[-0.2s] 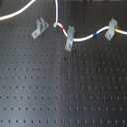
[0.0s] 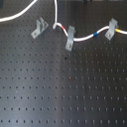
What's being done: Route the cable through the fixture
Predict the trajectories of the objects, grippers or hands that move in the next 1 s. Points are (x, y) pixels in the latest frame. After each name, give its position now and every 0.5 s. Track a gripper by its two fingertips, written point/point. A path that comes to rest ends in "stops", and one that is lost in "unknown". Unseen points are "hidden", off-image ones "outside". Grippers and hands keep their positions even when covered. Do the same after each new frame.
white cable with colored tape: (57, 24) (55, 26) (55, 25)
robot gripper: outside (40, 13)/(43, 12) (36, 15)/(39, 14)

